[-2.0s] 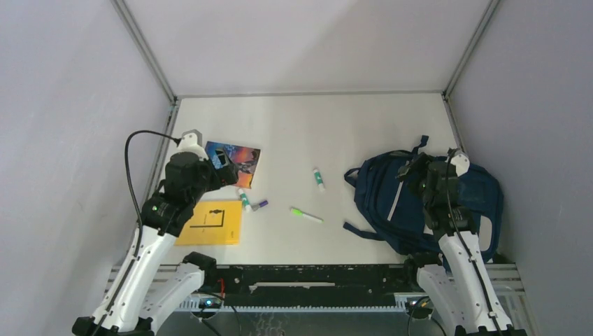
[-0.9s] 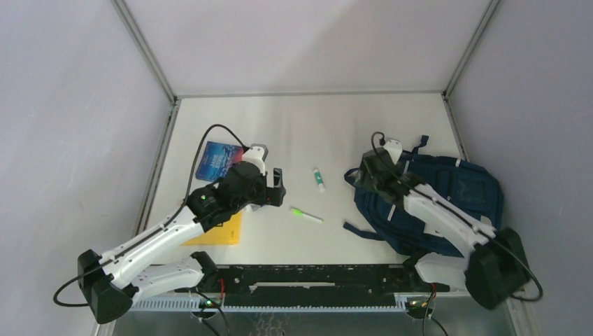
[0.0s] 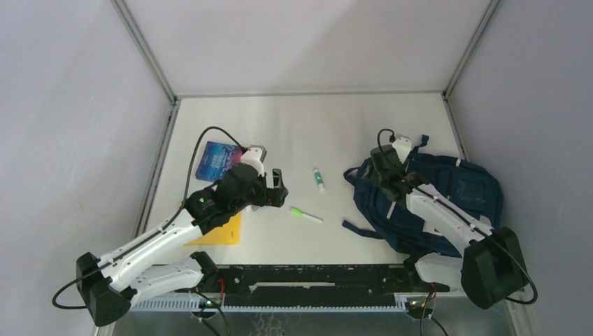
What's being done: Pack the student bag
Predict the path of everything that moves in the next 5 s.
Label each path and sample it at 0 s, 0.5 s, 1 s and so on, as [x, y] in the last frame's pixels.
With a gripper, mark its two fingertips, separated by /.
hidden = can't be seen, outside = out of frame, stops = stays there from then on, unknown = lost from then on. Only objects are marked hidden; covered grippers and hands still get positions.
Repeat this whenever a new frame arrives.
navy blue backpack: [427, 204] [411, 201] [387, 197] [386, 197] [388, 197] [396, 195] [400, 195] stops
green and white glue stick: [319, 179] [319, 179] [298, 204] stops
robot's left gripper: [260, 187]/[286, 190] [262, 188]/[288, 191] [263, 188]/[288, 191] [260, 187]/[286, 190] [272, 192]/[297, 196] [287, 189]/[310, 188] [300, 187]/[321, 184] [316, 187]/[332, 185] [323, 187]/[339, 183] [332, 186]/[334, 186] [316, 172]/[332, 169]
robot's right gripper: [370, 172]/[386, 177] [360, 179]/[360, 179] [335, 182]/[344, 182] [327, 193]/[328, 193] [332, 184]/[332, 184] [343, 197]/[345, 198] [336, 194]/[345, 195] [344, 195]/[347, 195] [347, 192]/[347, 192] [367, 182]/[367, 182] [389, 175]/[389, 175]

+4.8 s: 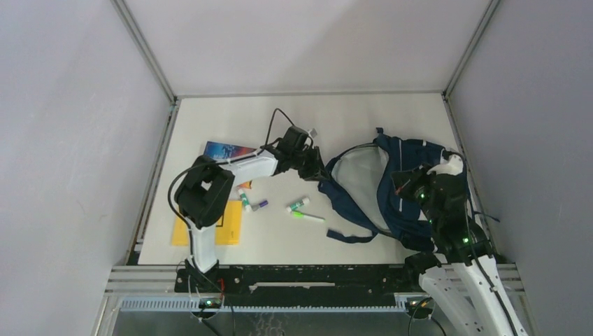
blue and orange paperback book: [228, 164] [228, 164] [228, 164] [228, 164] [229, 164] [259, 158] [270, 157] [271, 156] [268, 157] [277, 157] [288, 156]
robot's left gripper: [325, 179]/[329, 177] [275, 154]/[297, 150] [229, 159]/[252, 152] [245, 156]/[263, 154] [254, 150]/[254, 150] [287, 154]/[287, 154] [267, 141]/[289, 146] [242, 171]/[260, 160] [251, 173]/[266, 162] [249, 165]/[267, 155] [243, 162]/[263, 149]
robot's right gripper: [393, 173]/[393, 173] [374, 180]/[382, 184] [343, 171]/[362, 175] [341, 172]/[361, 176] [342, 174]/[361, 177] [355, 169]/[374, 175] [340, 170]/[359, 174] [295, 154]/[312, 157] [281, 158]/[293, 161] [288, 161]/[288, 161] [293, 141]/[293, 141]

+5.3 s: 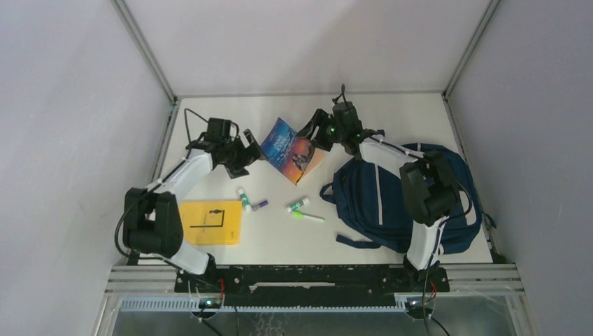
robot's left gripper: [250, 172]/[268, 159] [265, 175]/[281, 162] [270, 165]/[285, 153] [267, 159]/[281, 148] [267, 155]/[281, 145] [261, 156]/[280, 144] [257, 177]/[272, 161] [263, 176]/[273, 158] [265, 168]/[272, 150] [271, 160]/[278, 142] [276, 150]/[277, 148]
robot's right gripper: [299, 135]/[310, 142] [309, 146]/[323, 149] [302, 156]/[313, 161] [297, 168]/[303, 172] [295, 169]/[295, 170] [294, 165]/[294, 165] [294, 151]/[294, 151] stops

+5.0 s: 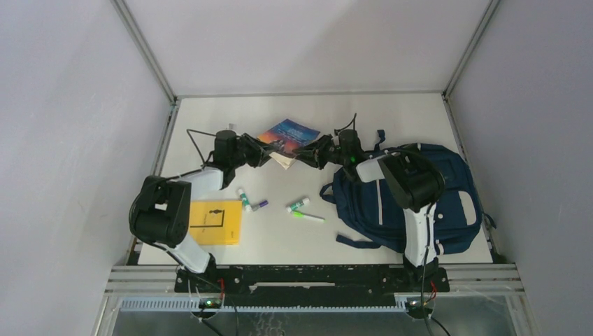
navy blue backpack: [408, 198] [408, 198] [408, 198] [408, 198] [406, 198] [399, 200] [386, 198] [381, 198] [379, 197] [374, 196] [370, 195]
blue and orange paperback book: [287, 142] [276, 142] [284, 155] [294, 166] [306, 174] [326, 184] [357, 184] hidden [360, 188] [358, 188] [355, 187]
green and white glue stick: [297, 204] [297, 204] [297, 204] [297, 204] [297, 204] [297, 205] [291, 207] [288, 209] [286, 208] [285, 205] [284, 202]
robot's left gripper: [276, 151]/[277, 148] [264, 148]/[267, 145] [266, 160]/[269, 158] [273, 170]/[277, 168] [282, 176]/[285, 175] [301, 184]/[304, 182] [346, 181]/[348, 178] [362, 178]/[364, 175] [348, 190]/[363, 180] [330, 191]/[350, 186] [322, 171]/[340, 173]
robot's right gripper: [294, 151]/[295, 155] [320, 154]/[333, 157] [344, 183]/[352, 183] [348, 185]/[349, 185] [352, 170]/[352, 170] [353, 165]/[353, 165] [346, 162]/[346, 162] stops

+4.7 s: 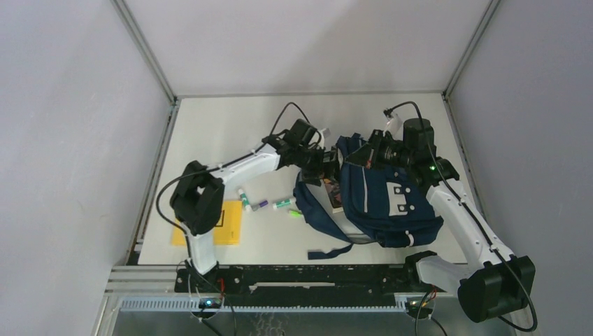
navy blue backpack: [370, 195] [370, 195] [369, 197] [383, 193] [388, 192] stops
yellow book: [207, 223] [207, 223] [207, 223] [207, 223] [207, 223] [207, 223] [207, 223] [207, 223] [207, 221] [206, 211] [204, 191]
robot's left gripper: [322, 184]/[343, 183] [305, 173]/[324, 175] [231, 192]/[255, 185] [228, 206]/[252, 197] [234, 205]/[259, 200] [259, 200]/[283, 200] [262, 200]/[285, 199] [212, 223]/[233, 206] [209, 246]/[224, 223] [210, 234]/[220, 212] [202, 211]/[215, 192]
robot's right gripper: [347, 159]/[347, 159] [347, 158]/[347, 158] [331, 176]/[331, 176] [344, 176]/[344, 176] [342, 175]/[350, 176] [354, 169]/[366, 171] [334, 187]/[347, 185] [295, 201]/[307, 195] [278, 208]/[289, 201] stops

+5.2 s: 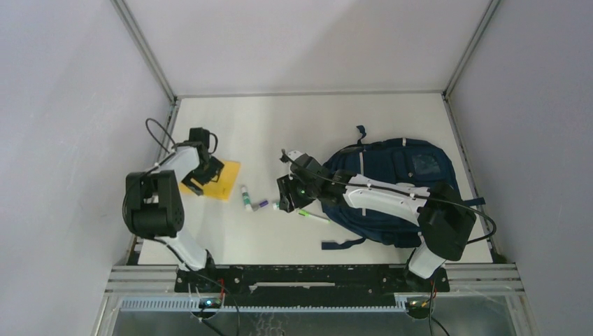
yellow book: [204, 177] [207, 174] [207, 174] [212, 166] [231, 154] [231, 154] [232, 154] [236, 153] [238, 153] stops
robot's left gripper: [202, 193]/[217, 177] [212, 165]/[234, 156] [179, 187]/[192, 167] [192, 181]/[205, 162] [226, 144]/[244, 133] [233, 136]/[252, 124] [199, 150]/[214, 133] [226, 137]/[243, 125] [261, 133]/[279, 126] [204, 131]/[221, 116] [236, 135]/[254, 124]
robot's right gripper: [282, 205]/[293, 200] [291, 197]/[302, 193] [298, 200]/[309, 196] [299, 199]/[311, 196] [301, 197]/[313, 193] [310, 194]/[322, 191] [309, 194]/[321, 192] [312, 192]/[324, 190] [313, 190]/[325, 189] [314, 193]/[326, 191] [317, 192]/[330, 191]

